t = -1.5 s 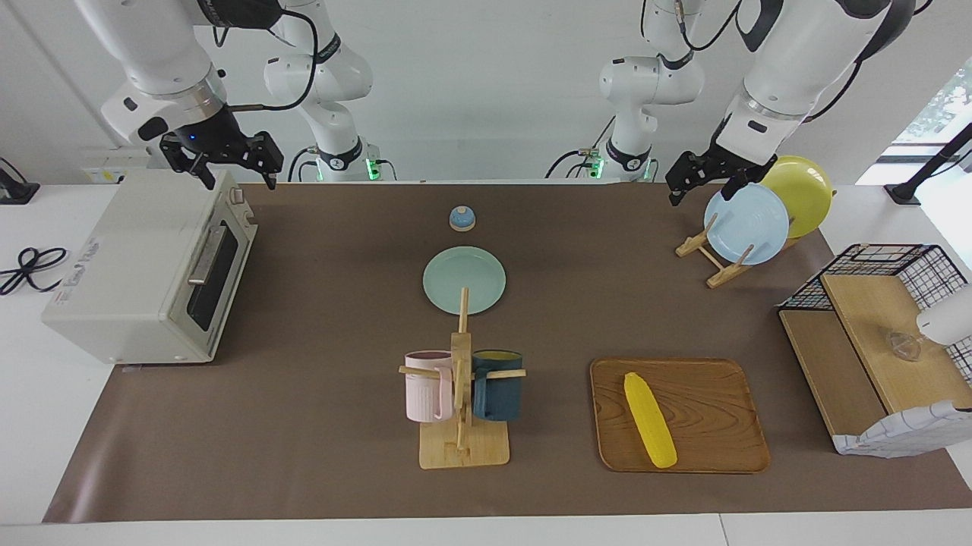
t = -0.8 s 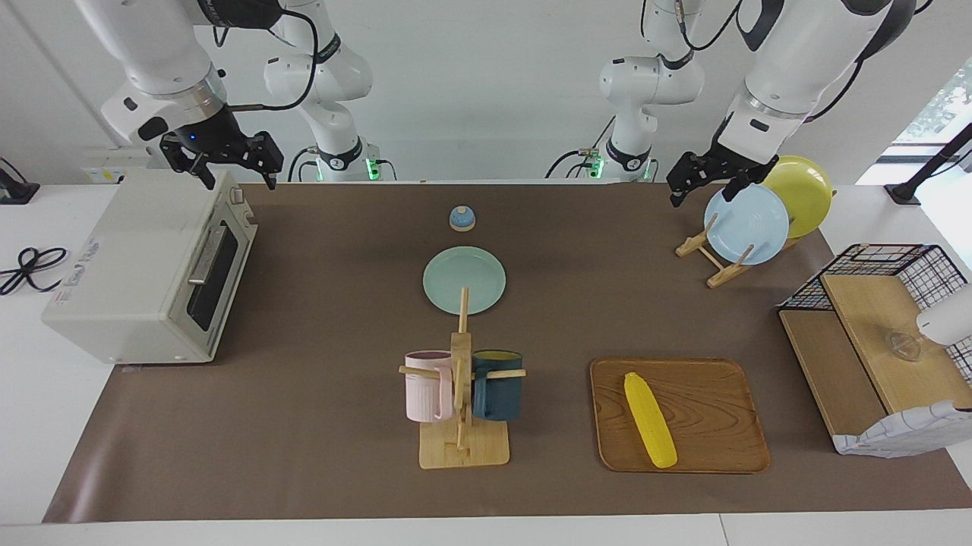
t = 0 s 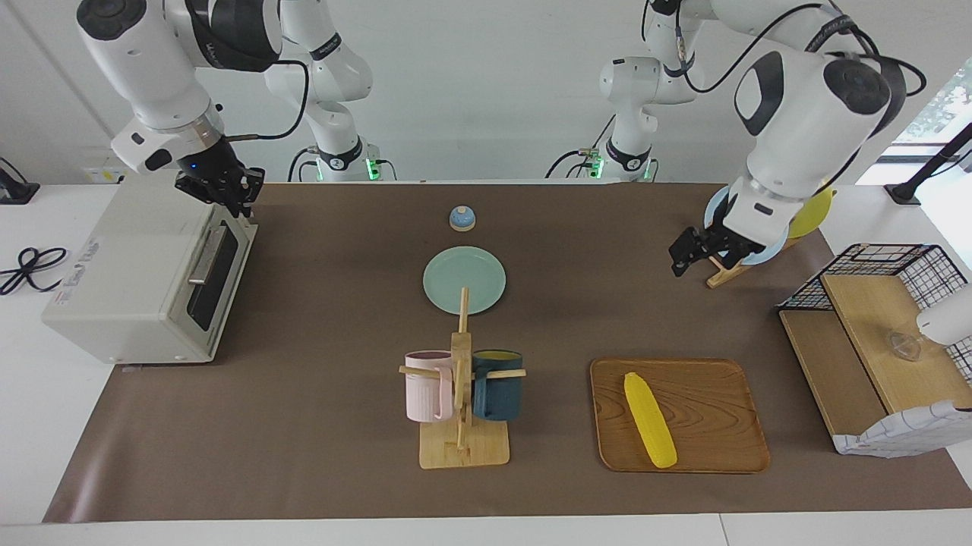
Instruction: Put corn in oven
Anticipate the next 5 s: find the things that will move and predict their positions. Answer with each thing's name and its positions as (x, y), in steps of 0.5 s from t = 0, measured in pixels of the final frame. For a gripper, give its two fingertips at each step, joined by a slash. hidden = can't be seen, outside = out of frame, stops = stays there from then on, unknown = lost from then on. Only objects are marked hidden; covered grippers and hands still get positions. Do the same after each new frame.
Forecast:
yellow corn cob: (650, 420) (650, 420) (650, 420) (650, 420) (650, 420) (651, 419) (650, 413) (638, 341) (553, 284) (489, 266) (467, 275)
oven door with glass window: (217, 276) (217, 276) (217, 276) (217, 276) (220, 278) (234, 287) (250, 297) (259, 300) stops
robot's left gripper: (682, 271)/(728, 265) (651, 381)/(694, 375) (645, 405)/(691, 402) (638, 415)/(683, 413) (637, 423)/(682, 421) (638, 427)/(675, 426) (639, 427)/(664, 426) (632, 351)/(658, 350) (536, 269)/(561, 269) (463, 263)/(486, 265) (451, 273)/(473, 274)
robot's right gripper: (235, 213)/(246, 213) (225, 230)/(225, 230) (215, 235)/(216, 235) (215, 239)/(216, 239) (225, 242)/(225, 242) (265, 256)/(265, 256) (293, 277)/(293, 277) (305, 289)/(305, 289) (310, 298)/(311, 298) (310, 297)/(310, 297) (303, 288)/(306, 288)

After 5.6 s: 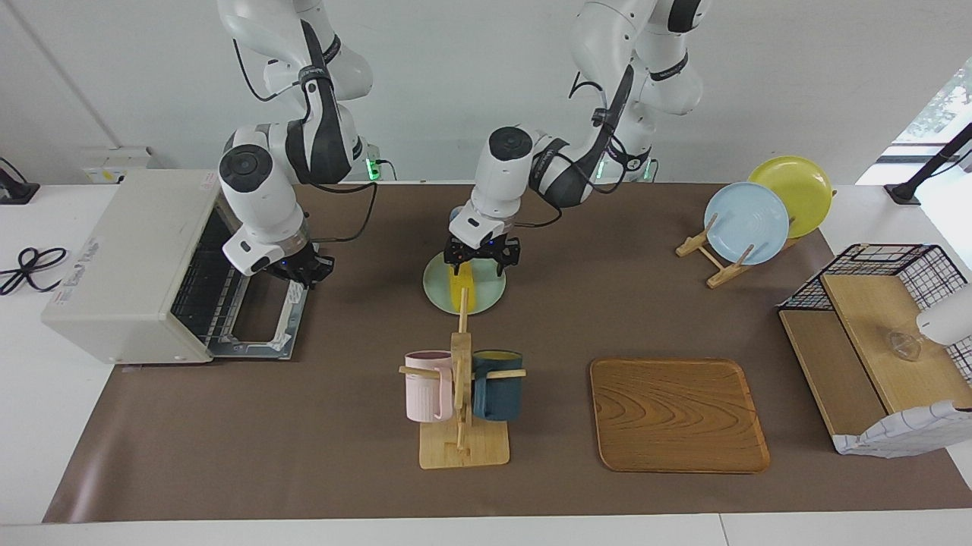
yellow corn cob: (463, 279) (463, 279) (462, 279) (462, 279) (457, 279) (447, 278) (391, 275) (286, 272) (225, 286) (214, 291) (213, 290)
light green plate: (463, 279) (463, 279) (463, 279) (463, 279) (460, 279) (452, 278) (397, 276) (293, 275) (234, 289) (222, 292) (218, 291)
robot's left gripper: (456, 273)/(495, 274) (571, 263)/(616, 260) (665, 239)/(711, 237) (673, 202)/(719, 199) (676, 198)/(725, 197) (676, 199)/(725, 198) (683, 199)/(731, 198) stops
robot's right gripper: (305, 287)/(311, 287) (324, 286)/(328, 286) (447, 270)/(454, 270) (503, 278)/(513, 278) (497, 281)/(507, 281) (499, 278)/(501, 278) (449, 275)/(450, 275) (337, 268)/(338, 268) (270, 282)/(272, 282) (263, 288)/(264, 288) (256, 285)/(257, 285)

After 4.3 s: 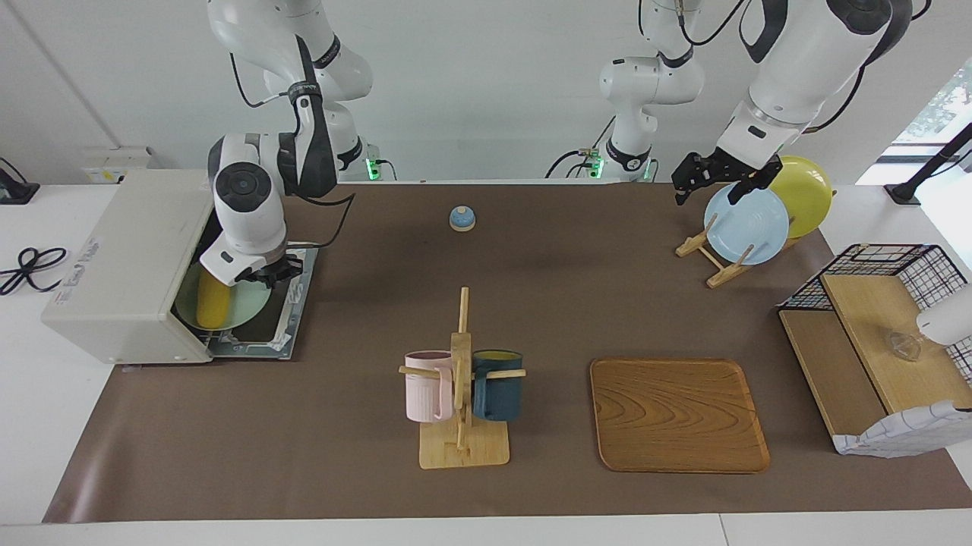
yellow corn cob: (214, 291) (213, 290) (212, 289) (211, 288) (211, 288) (211, 288) (211, 288) (208, 288) (186, 284) hidden hidden
light green plate: (223, 293) (220, 292) (216, 290) (214, 290) (214, 290) (214, 290) (214, 290) (213, 290) (188, 284) (176, 284) (176, 284)
oven door with glass window: (264, 299) (264, 299) (264, 299) (264, 299) (264, 299) (264, 299) (264, 299) (263, 299) (234, 288) (218, 276) (217, 276)
robot's right gripper: (268, 286)/(270, 286) (258, 286)/(260, 286) (250, 284)/(259, 284) (258, 281)/(270, 280) (307, 294)/(308, 294) (311, 302)/(311, 302) (309, 301)/(310, 301) (306, 297)/(307, 297) (253, 266)/(254, 266) (205, 248)/(205, 248) (192, 186)/(193, 186)

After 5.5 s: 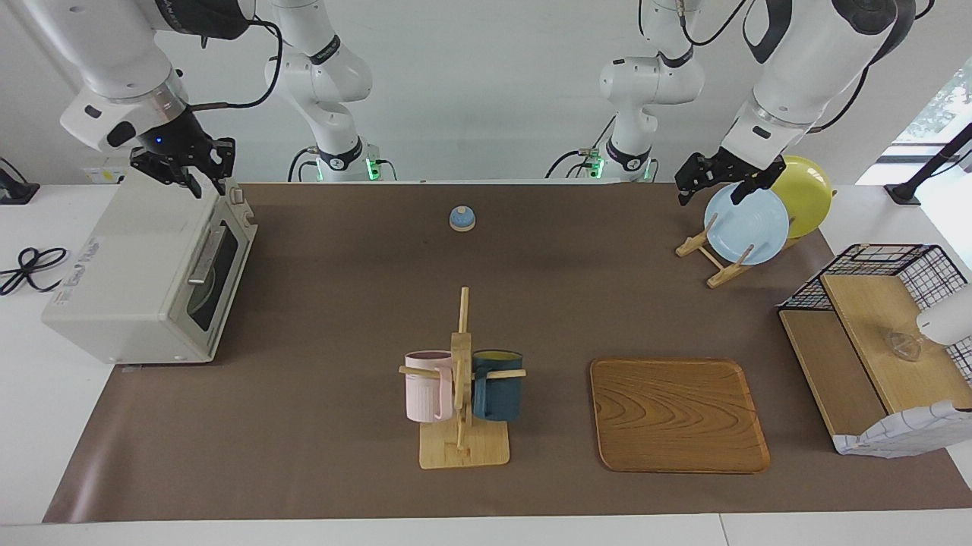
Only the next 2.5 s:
robot's right gripper: (199, 192)/(218, 190) (184, 181)/(242, 179) (183, 187)/(241, 186) stops

